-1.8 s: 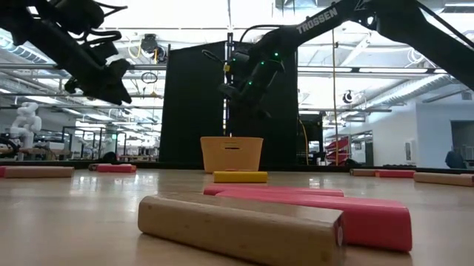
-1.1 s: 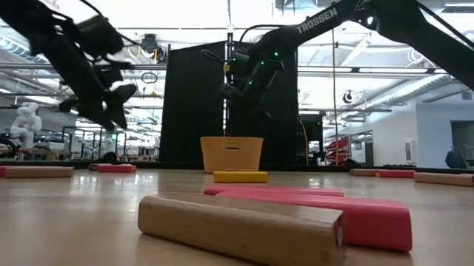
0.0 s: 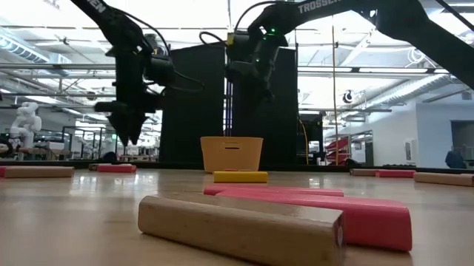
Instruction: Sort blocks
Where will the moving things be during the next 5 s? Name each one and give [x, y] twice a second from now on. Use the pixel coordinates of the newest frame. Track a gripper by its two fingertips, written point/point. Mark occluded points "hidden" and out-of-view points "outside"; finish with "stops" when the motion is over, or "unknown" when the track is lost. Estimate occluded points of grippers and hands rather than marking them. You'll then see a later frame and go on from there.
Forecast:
yellow block: hidden hidden hidden hidden hidden hidden hidden hidden hidden [151, 115] [169, 54]
robot's left gripper: [132, 144]/[123, 146] [129, 151]/[114, 151] [131, 161]/[116, 161] [130, 166]/[115, 165] [126, 164]/[123, 164] [126, 156]/[124, 157] [129, 162]/[110, 163] [122, 169]/[108, 170] [127, 164]/[120, 165] [155, 114]/[151, 116] [169, 58]/[166, 54]
robot's right gripper: [240, 116]/[243, 119] [243, 117]/[246, 120] [242, 117]/[245, 120] [243, 117]/[245, 120] [243, 117]/[246, 120] [243, 111]/[246, 115] [243, 111]/[246, 114] [243, 111]/[246, 114] [244, 111]/[247, 114] [253, 103]/[255, 106] [219, 62]/[218, 68]

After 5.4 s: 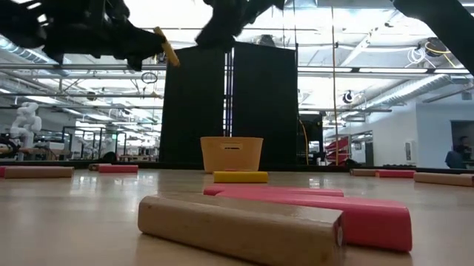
yellow block: [167, 47] [163, 37] [166, 34] [180, 33] [193, 44] [214, 70] [229, 121] hidden hidden hidden hidden
robot's left gripper: [167, 44]/[165, 40] [163, 30]/[162, 27] [166, 35]/[166, 33] [180, 31]/[180, 29] [182, 37]/[183, 34] [168, 54]/[170, 45] [148, 43]/[148, 29] [148, 49]/[148, 35] [152, 54]/[151, 43] [155, 53]/[153, 42] [155, 51]/[154, 40]
robot's right gripper: [193, 41]/[193, 47] [177, 31]/[179, 35] [177, 35]/[182, 45] [175, 43]/[182, 50] [180, 48]/[181, 49] [216, 76]/[218, 78] [228, 137]/[231, 138] [229, 140]/[238, 144] [234, 89]/[237, 98] [225, 102]/[220, 112] [229, 151]/[225, 151]

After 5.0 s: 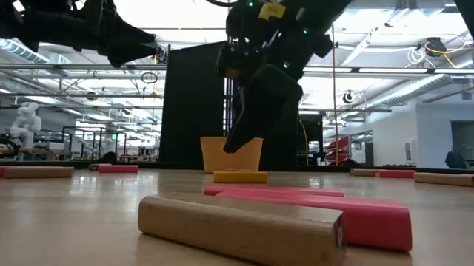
yellow block: [241, 177] [240, 177] [240, 177] [240, 153] [242, 99] [243, 79] [241, 72] [234, 112] hidden hidden hidden
robot's left gripper: [155, 51]/[154, 40] [157, 54]/[156, 43] [157, 54]/[156, 43] [157, 54]/[156, 42] [157, 52]/[156, 40] [157, 52]/[156, 40] [157, 53]/[156, 42] [157, 55]/[156, 44] [155, 67]/[154, 57] [155, 68]/[154, 59] [150, 78]/[151, 69]
robot's right gripper: [229, 151]/[225, 151] [239, 179]/[236, 175] [245, 194]/[244, 193] [247, 164]/[246, 164] [240, 96]/[241, 96] [238, 76]/[239, 77] [237, 73]/[238, 74] [229, 113]/[231, 114] [224, 143]/[228, 145] [224, 136]/[230, 138] [250, 118]/[254, 122]

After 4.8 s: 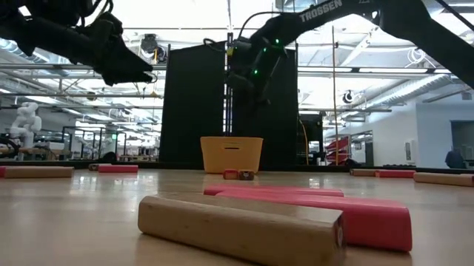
robot's left gripper: [151, 79]/[152, 70] [148, 61]/[149, 51] [148, 82]/[147, 72] [180, 75]/[168, 63] [195, 80]/[183, 70] [181, 102]/[175, 95] [143, 130]/[146, 129] [128, 151]/[127, 156] [121, 170]/[118, 173] [119, 172]/[118, 173] [122, 161]/[121, 162]
robot's right gripper: [233, 123]/[238, 126] [277, 114]/[280, 119] [309, 83]/[310, 87] [369, 100]/[372, 105] [361, 131]/[365, 131] [303, 127]/[302, 130] [304, 136]/[302, 138] [303, 135]/[302, 138] stops

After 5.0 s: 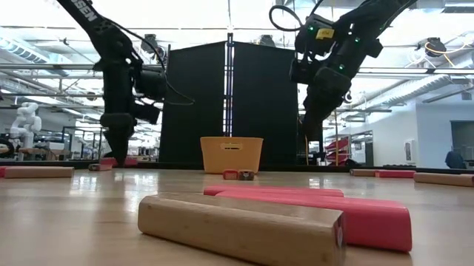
red block: [118, 162] [156, 115] [204, 68] [223, 50] [233, 44] [235, 43] [238, 35] [284, 30] [328, 24] hidden hidden
robot's left gripper: [122, 161]/[121, 162] [161, 114]/[160, 110] [209, 68]/[207, 65] [226, 47]/[225, 44] [238, 41]/[238, 37] [239, 40]/[239, 36] [235, 46]/[235, 41] [201, 54]/[198, 46] [181, 57]/[177, 51] [180, 56]/[177, 52] [161, 65]/[157, 59]
robot's right gripper: [300, 133]/[299, 136] [289, 126]/[289, 130] [242, 58]/[242, 69] [233, 17]/[233, 34] [232, 20]/[234, 35] [232, 23]/[233, 27] [236, 18]/[236, 21] [265, 20]/[265, 24] [330, 9]/[329, 18] outside outside

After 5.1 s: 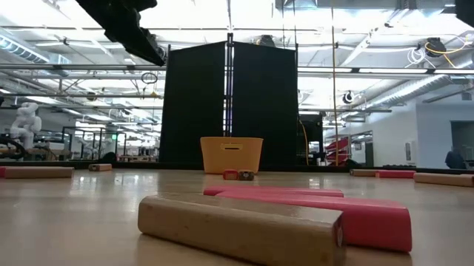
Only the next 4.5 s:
robot's left gripper: [162, 64]/[157, 59] [161, 64]/[156, 58] [152, 77]/[149, 70] [115, 118]/[119, 117] [62, 128]/[60, 127] [20, 139]/[11, 140] [16, 155]/[3, 158] [20, 161]/[7, 164] [2, 169]/outside [9, 172]/outside
robot's right gripper: outside outside outside outside/[357, 1] [297, 25]/[282, 50] [288, 27]/[272, 51] [299, 32]/[280, 56] stops

